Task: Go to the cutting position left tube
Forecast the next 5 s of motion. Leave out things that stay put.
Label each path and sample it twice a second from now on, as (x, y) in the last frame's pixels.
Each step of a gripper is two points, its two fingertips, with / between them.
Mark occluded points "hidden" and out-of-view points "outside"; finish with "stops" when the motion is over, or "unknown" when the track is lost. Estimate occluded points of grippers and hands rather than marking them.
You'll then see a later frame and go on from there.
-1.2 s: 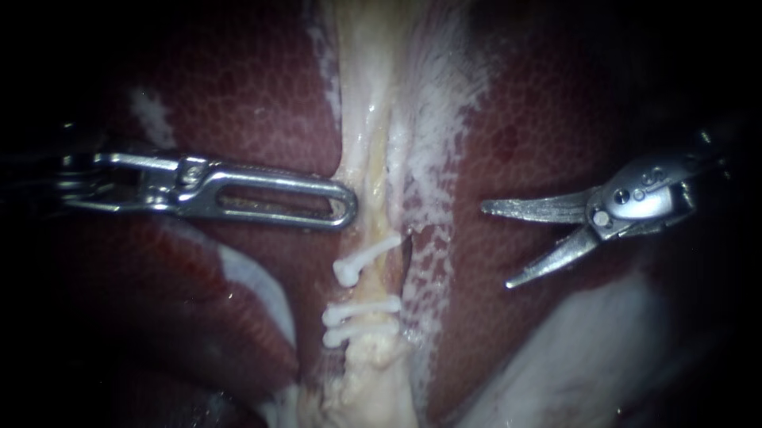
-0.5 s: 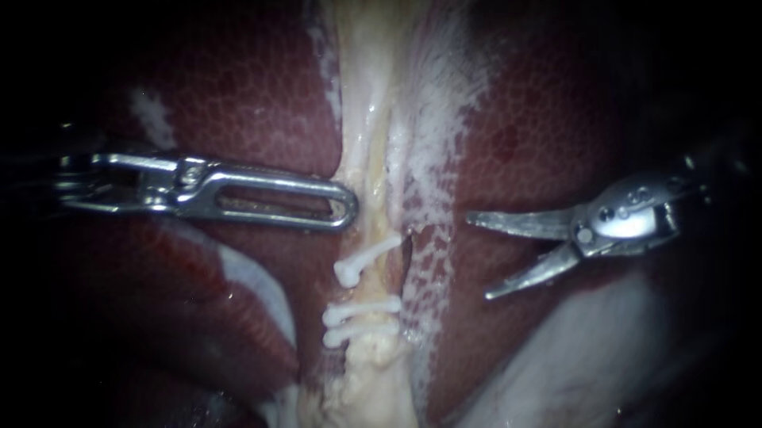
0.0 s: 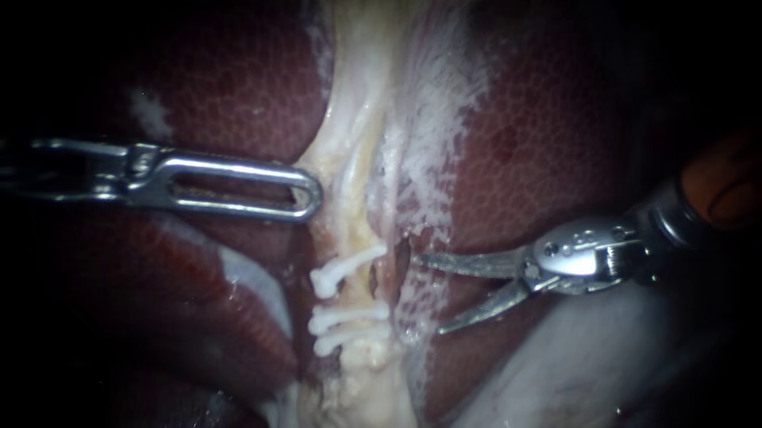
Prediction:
pale duct with white clips: (351, 260) (335, 263) stops
left gripper: (321, 195)/(318, 200) (296, 188)/(293, 193) stops
right gripper: (416, 258)/(438, 332) (376, 267)/(395, 336) (360, 269)/(378, 335) (354, 278)/(367, 341) (351, 287)/(371, 350) (349, 279)/(353, 340) (345, 276)/(333, 332) (340, 277)/(317, 332) (339, 282)/(311, 335) (337, 285)/(312, 335) (336, 289)/(313, 334)

